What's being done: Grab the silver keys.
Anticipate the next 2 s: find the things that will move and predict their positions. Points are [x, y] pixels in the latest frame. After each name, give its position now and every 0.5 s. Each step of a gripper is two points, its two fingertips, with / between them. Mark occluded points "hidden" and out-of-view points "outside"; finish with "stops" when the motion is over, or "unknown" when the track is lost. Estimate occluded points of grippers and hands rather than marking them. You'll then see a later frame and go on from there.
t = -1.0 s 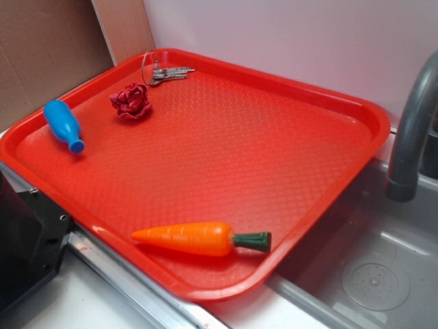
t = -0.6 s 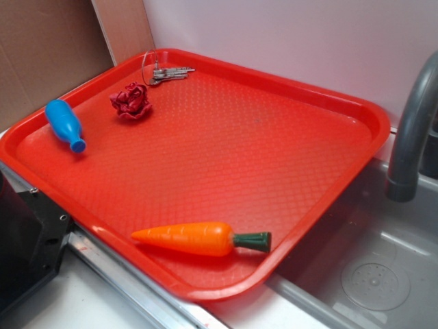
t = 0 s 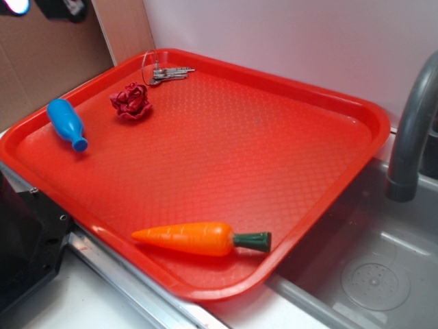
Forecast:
robot's right gripper: [27, 20]/[75, 24] [78, 50]/[124, 50] [104, 55]/[147, 58] [125, 66]/[164, 69] [133, 69]/[152, 71]

